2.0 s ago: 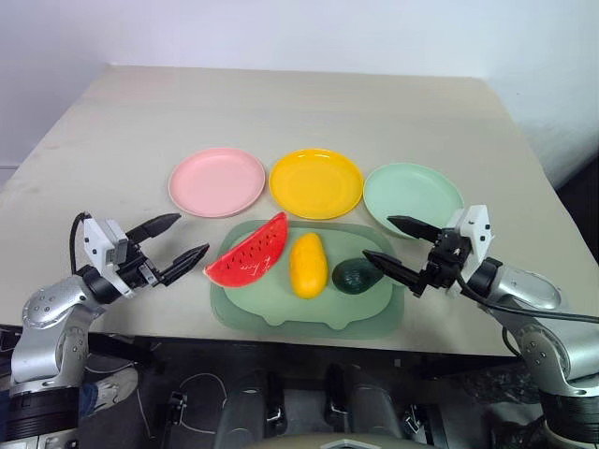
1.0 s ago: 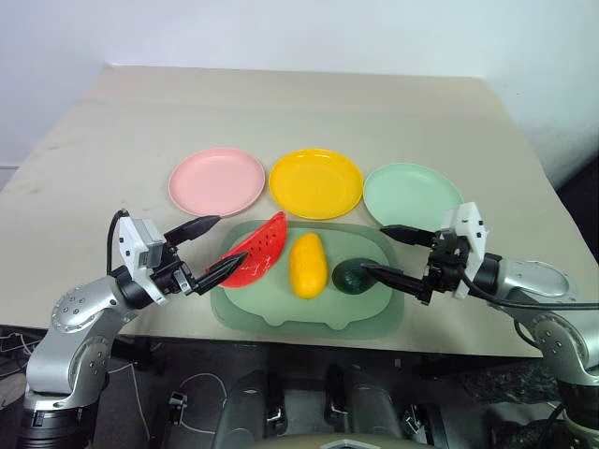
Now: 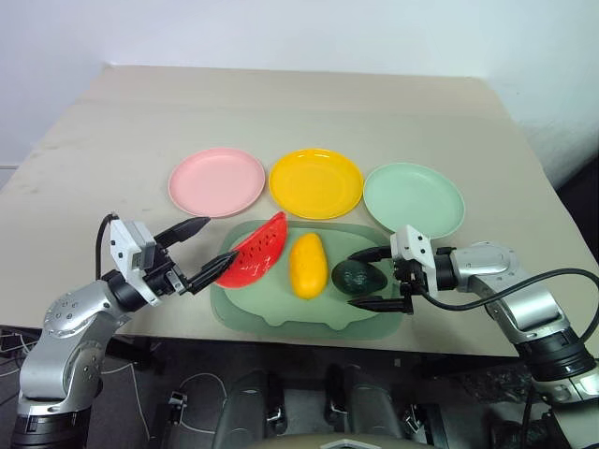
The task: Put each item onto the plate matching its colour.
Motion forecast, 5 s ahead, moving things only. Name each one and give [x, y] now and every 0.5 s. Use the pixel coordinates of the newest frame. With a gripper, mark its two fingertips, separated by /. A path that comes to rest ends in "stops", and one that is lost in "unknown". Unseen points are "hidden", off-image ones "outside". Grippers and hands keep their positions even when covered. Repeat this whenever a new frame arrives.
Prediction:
dark green avocado: [359, 278] [360, 262] [412, 187] [413, 195] [412, 197] [412, 197] [412, 197] [412, 197] [412, 197] [412, 197] hidden
yellow mango: [307, 266] [307, 266] [307, 266] [307, 266] [307, 266] [307, 266] [306, 265] [303, 264] [299, 263] [299, 255] [320, 179]
right gripper: [347, 257]/[347, 302] [357, 242]/[355, 279] [418, 176]/[395, 195] [421, 184]/[397, 205] [416, 177]/[387, 201] [348, 227]/[324, 248] [323, 237]/[300, 255] [319, 244]/[297, 267] [315, 251]/[293, 279] [314, 245]/[293, 272] [341, 171]/[314, 198]

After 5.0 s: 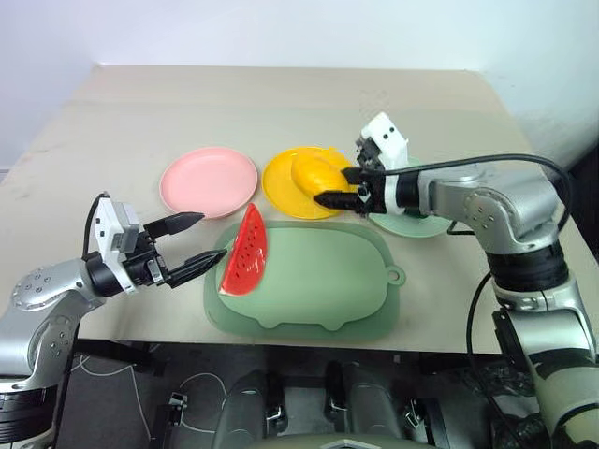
yellow mango: [320, 179] [299, 184] [297, 183] [298, 183] [300, 183] [303, 183] [309, 183] stops
red watermelon slice: [245, 254] [241, 254] [241, 254] [241, 254] [241, 254] [244, 254] [246, 255] [242, 258] [233, 229] [211, 150] [207, 166]
left gripper: [205, 215]/[227, 251] [197, 219]/[221, 254] [196, 214]/[220, 249] [201, 212]/[226, 247] [216, 214]/[241, 250] [220, 216]/[249, 244] [222, 229]/[253, 252] [224, 248]/[252, 266] [219, 225]/[244, 239] [202, 157]/[223, 165] [203, 172]/[227, 181]
right gripper: [341, 171]/[314, 198] [308, 174]/[290, 198] [307, 166]/[289, 200] [323, 156]/[297, 176] [350, 181]/[328, 210] [350, 205]/[332, 245] [344, 214]/[327, 258] [341, 209]/[323, 251] [340, 202]/[321, 244] [341, 204]/[321, 247] [345, 206]/[326, 248]

